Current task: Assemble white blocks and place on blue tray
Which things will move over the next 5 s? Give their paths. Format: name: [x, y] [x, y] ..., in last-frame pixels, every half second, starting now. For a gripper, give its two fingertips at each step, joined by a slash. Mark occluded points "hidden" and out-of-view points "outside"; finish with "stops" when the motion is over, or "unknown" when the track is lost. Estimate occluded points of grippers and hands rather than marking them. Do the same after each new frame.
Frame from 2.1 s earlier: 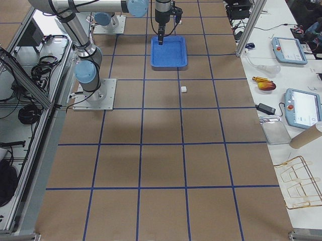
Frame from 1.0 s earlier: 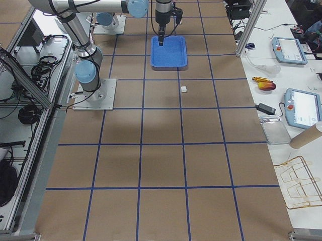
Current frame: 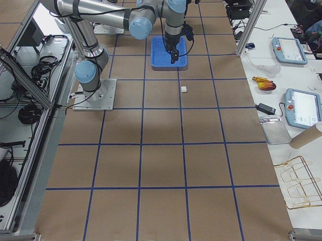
small white block: hidden hidden hidden [179, 24] [179, 28] [178, 32] [176, 37] [173, 43] [169, 49] hidden hidden
left gripper (near arm): [173, 63]/[177, 60] [176, 73]/[180, 71] [180, 83]/[184, 81] [182, 89]/[186, 87] [182, 89]/[186, 88] [182, 90]/[186, 89] [182, 90]/[186, 89] [182, 90]/[186, 89] [182, 89]/[186, 88] [182, 85]/[186, 84] [182, 77]/[186, 76]
right gripper (far arm): outside outside outside [180, 26]/[180, 23] [180, 30]/[179, 27] [180, 34]/[179, 31] [177, 39]/[177, 36] [174, 45]/[173, 42] [170, 51]/[170, 48] [169, 52]/[169, 49] [171, 48]/[171, 45]

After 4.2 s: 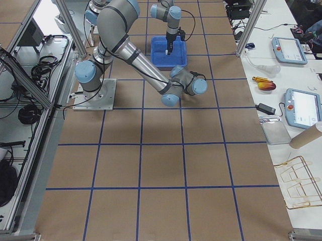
left gripper (near arm): [182, 89]/[186, 88] [182, 81]/[186, 80] [183, 74]/[187, 73] [180, 62]/[184, 61] [172, 56]/[176, 55] [168, 55]/[172, 54] stops
right gripper (far arm): [169, 54]/[168, 51] [170, 50]/[170, 47] [172, 46]/[172, 43] [171, 42]/[171, 38] [171, 42]/[170, 38] stops

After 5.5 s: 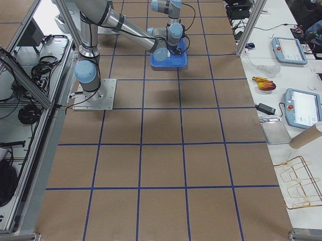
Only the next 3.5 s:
left gripper (near arm): [167, 51]/[172, 50] [168, 50]/[172, 48] [168, 49]/[173, 46] [170, 47]/[173, 44] [171, 45]/[172, 43] [170, 43]/[171, 41] [168, 41]/[169, 39] [168, 41]/[168, 39]

